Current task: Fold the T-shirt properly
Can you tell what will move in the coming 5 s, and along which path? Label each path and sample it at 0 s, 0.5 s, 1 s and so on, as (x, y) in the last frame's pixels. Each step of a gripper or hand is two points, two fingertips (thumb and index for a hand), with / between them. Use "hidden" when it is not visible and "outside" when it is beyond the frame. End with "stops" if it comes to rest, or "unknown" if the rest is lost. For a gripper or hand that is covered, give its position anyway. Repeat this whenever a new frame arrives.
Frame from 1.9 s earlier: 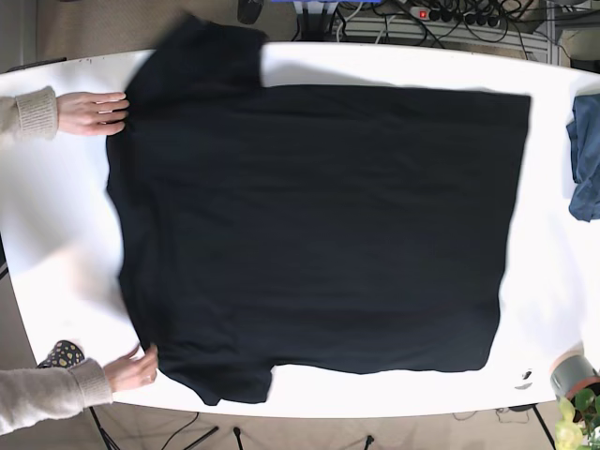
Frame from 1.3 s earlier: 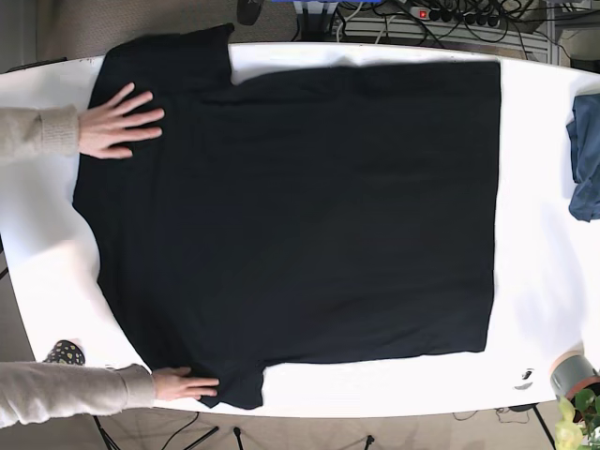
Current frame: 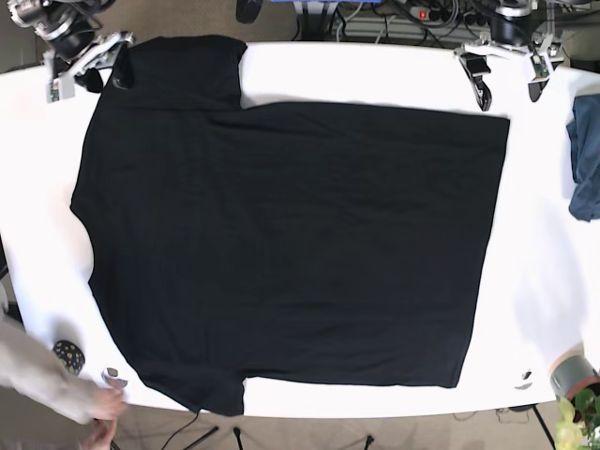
black T-shirt: (276, 232) (276, 232) (276, 232) (276, 232) (276, 232) (276, 232) (276, 232) (276, 232) (286, 221) (297, 206) (297, 222)
hand on the right: (120, 384)/(127, 403) (178, 403)/(187, 407) outside outside outside outside (585, 184)/(598, 178) outside outside outside outside
robot's left gripper: (535, 97)/(488, 103) (514, 127)/(466, 129) (508, 134)/(461, 136) (519, 149)/(472, 153) (534, 134)/(496, 148) (526, 108)/(492, 123) (512, 125)/(486, 136) (491, 130)/(490, 131) (501, 123)/(500, 123) (528, 94)/(527, 95) (527, 162)/(526, 163)
robot's right gripper: (125, 89)/(99, 93) (111, 87)/(90, 84) (124, 81)/(105, 76) (141, 87)/(123, 83) (144, 78)/(143, 78) (143, 78)/(142, 78) (145, 79)/(144, 79) (145, 79)/(144, 79) (145, 83)/(144, 83) (149, 65)/(148, 65) (144, 124)/(143, 124)

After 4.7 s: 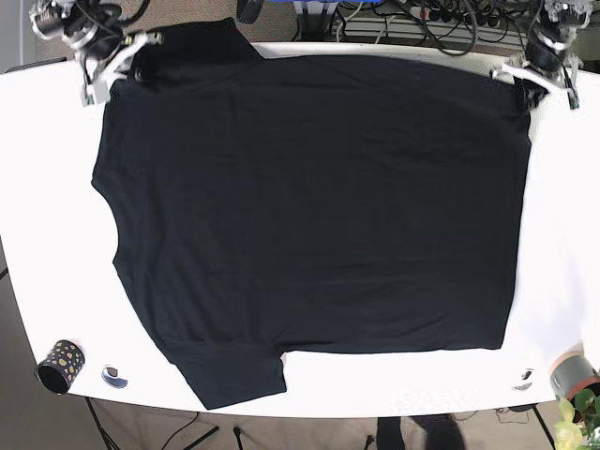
black T-shirt: (300, 202) (295, 235) (300, 251) (304, 258) (305, 263) (305, 263) (305, 263) (305, 263) (305, 263) (306, 259) (311, 233)
robot's left gripper: (527, 110)/(526, 110) (530, 188)/(529, 189) (521, 213)/(520, 213) (530, 228)/(529, 228) (528, 240)/(526, 240) (556, 237)/(523, 250) (559, 216)/(523, 220) (552, 207)/(514, 209) (545, 202)/(508, 201) (521, 203)/(519, 203) (532, 165)/(530, 165)
robot's right gripper: (147, 82)/(146, 82) (144, 143)/(143, 143) (148, 203)/(148, 203) (161, 233)/(160, 233) (169, 250)/(168, 250) (156, 248)/(121, 250) (123, 198)/(87, 202) (138, 185)/(102, 187) (129, 186)/(120, 186) (128, 186)/(124, 186) (122, 154)/(119, 155)

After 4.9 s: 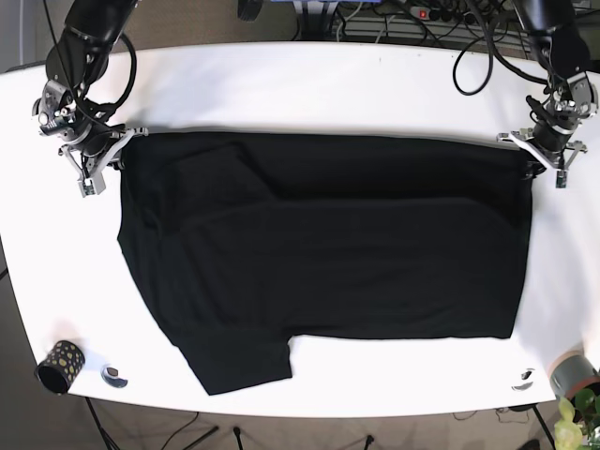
black T-shirt: (310, 243) (316, 197) (326, 173) stops
robot's left gripper: (529, 176)/(526, 176) (544, 129)/(542, 128) (551, 110)/(548, 109) (576, 155)/(539, 148) (568, 219)/(531, 213) (555, 247)/(521, 247) (557, 247)/(524, 250) (557, 240)/(525, 245) (559, 256)/(524, 266) (548, 259)/(518, 267) (527, 267)/(524, 268)
robot's right gripper: (125, 163)/(122, 163) (122, 108)/(118, 108) (132, 88)/(118, 90) (139, 130)/(94, 136) (153, 193)/(109, 199) (154, 238)/(116, 239) (180, 266)/(146, 265) (207, 268)/(180, 268) (201, 264)/(197, 264) stops

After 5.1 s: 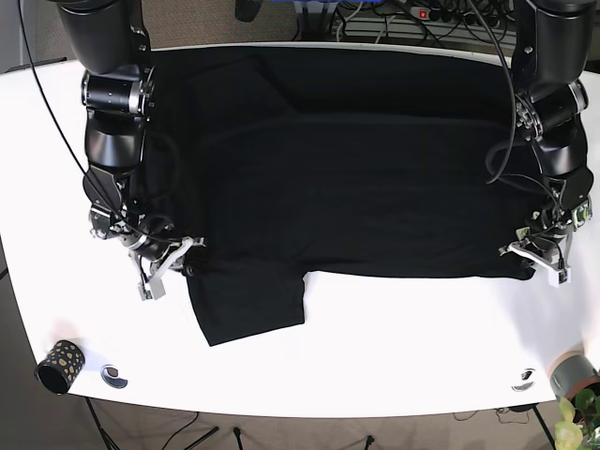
black T-shirt: (329, 173) (336, 185) (337, 185) (337, 185) (337, 185) (338, 184) (337, 188) (337, 188) (335, 173) (326, 151) (316, 138)
robot's left gripper: (525, 267)/(524, 267) (541, 276)/(541, 276) (550, 258)/(549, 258) (550, 257)/(549, 257) (550, 257)/(549, 257) (549, 252)/(548, 252) (549, 254)/(548, 254) (551, 264)/(550, 264) (562, 237)/(561, 237) (552, 192)/(550, 192) (549, 152)/(548, 152)
robot's right gripper: (200, 271)/(195, 271) (194, 285)/(189, 287) (194, 270)/(184, 273) (203, 284)/(173, 287) (209, 279)/(179, 281) (211, 278)/(202, 278) (201, 297)/(198, 297) (194, 283)/(190, 285) (169, 259)/(165, 261) (166, 211)/(162, 213) (152, 173)/(147, 175)

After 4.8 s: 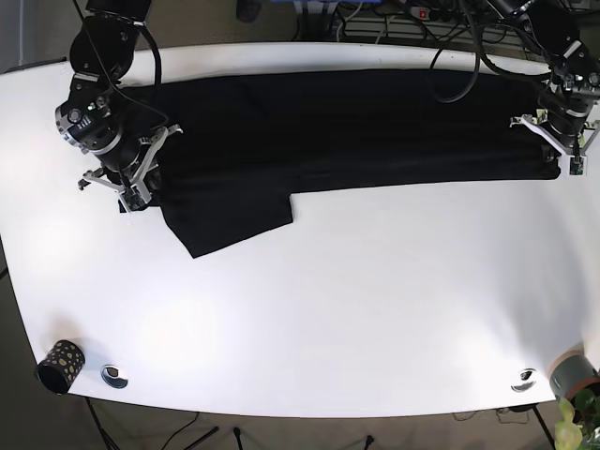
black T-shirt: (317, 140) (314, 136) (312, 134) (312, 134) (312, 134) (311, 138) (313, 140) (318, 140) (317, 140) (319, 143) (323, 151)
robot's left gripper: (551, 161)/(550, 161) (551, 141)/(541, 140) (554, 174)/(515, 166) (529, 170)/(489, 159) (525, 146)/(488, 138) (524, 154)/(487, 147) (525, 165)/(489, 158) (526, 167)/(491, 160) (527, 175)/(491, 168) (529, 188)/(493, 182) (536, 205)/(497, 199)
robot's right gripper: (152, 187)/(147, 189) (156, 152)/(126, 162) (144, 189)/(101, 201) (165, 214)/(126, 219) (197, 214)/(161, 218) (184, 221)/(184, 221) (144, 192)/(144, 192) (143, 150)/(142, 150) (139, 143)/(90, 144) (205, 147)/(159, 159) (222, 140)/(183, 150)

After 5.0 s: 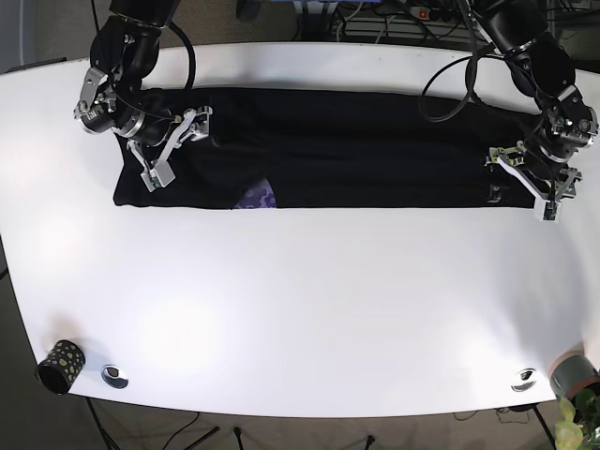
black T-shirt: (323, 151) (324, 154) (322, 157) (305, 160) (287, 162) (274, 164) (274, 164) (274, 164) (271, 162) stops
robot's left gripper: (536, 205)/(497, 199) (569, 167)/(529, 169) (551, 158)/(513, 159) (528, 162)/(525, 162) (433, 195)/(430, 192) (359, 182)/(355, 179) (341, 192)/(311, 164) (355, 208)/(321, 173) (412, 184)/(412, 184) (414, 175)/(413, 175) (415, 179)/(415, 179)
robot's right gripper: (222, 140)/(183, 150) (221, 154)/(183, 162) (221, 154)/(183, 162) (222, 153)/(184, 162) (222, 153)/(184, 161) (222, 154)/(184, 162) (222, 154)/(184, 162) (222, 155)/(184, 163) (174, 172)/(133, 174) (125, 176)/(93, 165) (159, 180)/(133, 169)

